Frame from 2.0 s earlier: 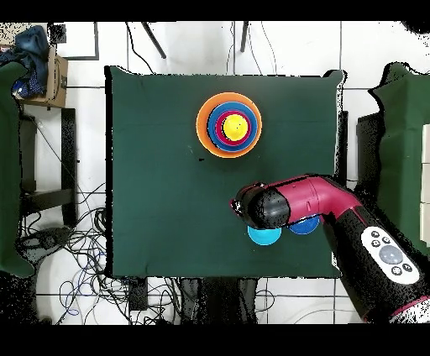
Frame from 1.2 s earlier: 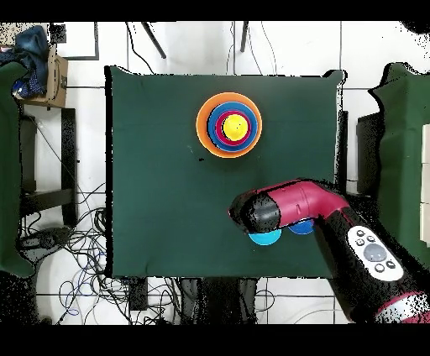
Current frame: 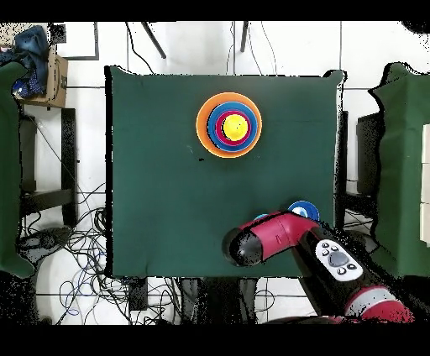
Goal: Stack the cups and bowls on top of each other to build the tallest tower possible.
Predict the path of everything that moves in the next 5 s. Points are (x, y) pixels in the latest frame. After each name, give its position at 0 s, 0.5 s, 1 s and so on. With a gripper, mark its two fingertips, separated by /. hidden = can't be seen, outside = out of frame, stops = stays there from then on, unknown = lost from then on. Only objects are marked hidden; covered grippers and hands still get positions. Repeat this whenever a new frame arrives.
turquoise cup: (265, 229) (267, 230) (267, 230) (267, 230) (267, 230) (267, 230) (267, 231) (266, 238) (275, 235) (280, 235) (286, 231)
gripper: (235, 243)/(243, 235) (236, 247)/(246, 238) (236, 243)/(247, 236) (243, 229)/(255, 227) (249, 232)/(262, 232) (244, 234)/(256, 234) (242, 237)/(254, 236) (248, 238)/(254, 237) (257, 239)/(259, 238) (262, 236)/(262, 236) (267, 233)/(267, 233)

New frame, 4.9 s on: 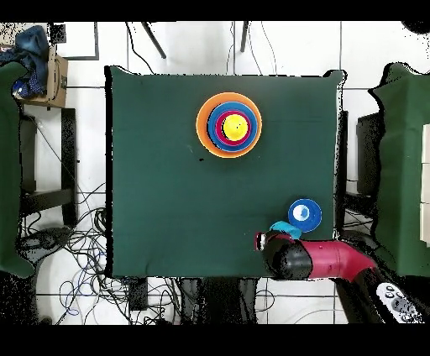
turquoise cup: (286, 234) (286, 222) (287, 206) (285, 190) (275, 168) (262, 154) (253, 147) (251, 147) (255, 151) (258, 154) (257, 155)
gripper: (267, 234)/(267, 234) (267, 221)/(267, 221) (269, 205)/(269, 205) (265, 189)/(265, 189) (257, 169)/(257, 169) (240, 153)/(240, 153) (231, 147)/(231, 147) (232, 148)/(232, 148) (237, 152)/(237, 152) (241, 155)/(241, 155) (238, 156)/(238, 156)

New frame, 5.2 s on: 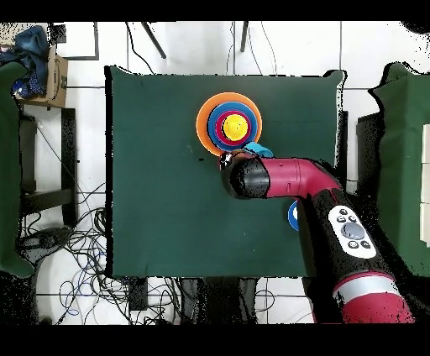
turquoise cup: (256, 155) (255, 152) (255, 150) (257, 145) (256, 140) (256, 134) (256, 130) (244, 126) (226, 122) (232, 128) (234, 132)
gripper: (238, 155)/(238, 155) (237, 152)/(237, 152) (237, 148)/(237, 148) (239, 144)/(239, 144) (238, 139)/(238, 139) (239, 131)/(239, 131) (239, 128)/(239, 128) (223, 121)/(223, 121) (210, 121)/(210, 121) (214, 128)/(214, 128) (215, 132)/(215, 132)

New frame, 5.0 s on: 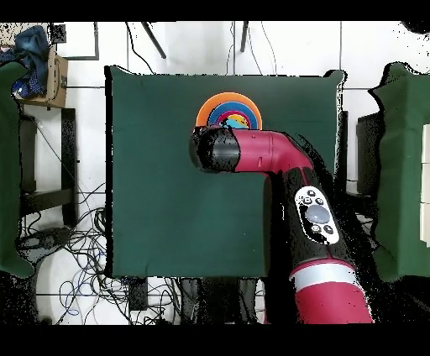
gripper: (215, 132)/(215, 132) (216, 134)/(216, 134) (219, 131)/(219, 131) (223, 131)/(223, 131) (222, 131)/(228, 132) (222, 132)/(236, 135) (221, 133)/(235, 136) (220, 132)/(234, 135) (221, 128)/(235, 131) stops

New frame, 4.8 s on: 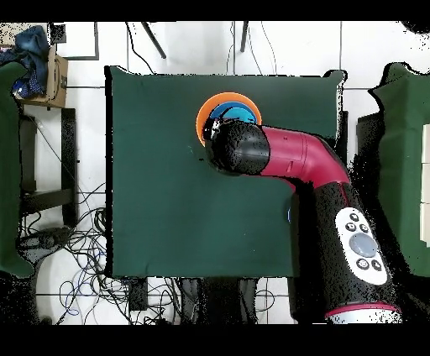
gripper: (219, 124)/(234, 128) (220, 134)/(236, 137) (227, 155)/(242, 159) (238, 175)/(253, 178) (258, 189)/(272, 192) (265, 193)/(280, 195) (268, 190)/(282, 191) (269, 192)/(282, 192) (279, 199)/(293, 199) (292, 202)/(305, 203) (289, 198)/(302, 199)

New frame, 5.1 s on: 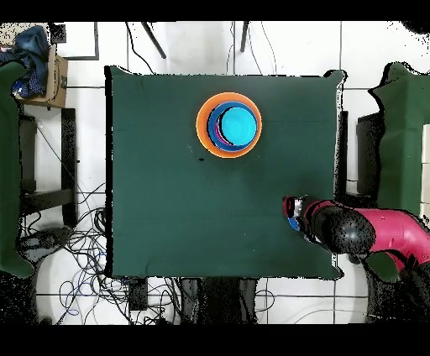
gripper: (284, 196)/(298, 196) (276, 191)/(289, 191) (275, 190)/(288, 189) (275, 193)/(288, 192) (274, 194)/(286, 193) (275, 193)/(287, 192) (275, 195)/(287, 193) (272, 199)/(284, 197) (278, 196)/(290, 196) (289, 193)/(302, 192) (289, 196)/(302, 196)

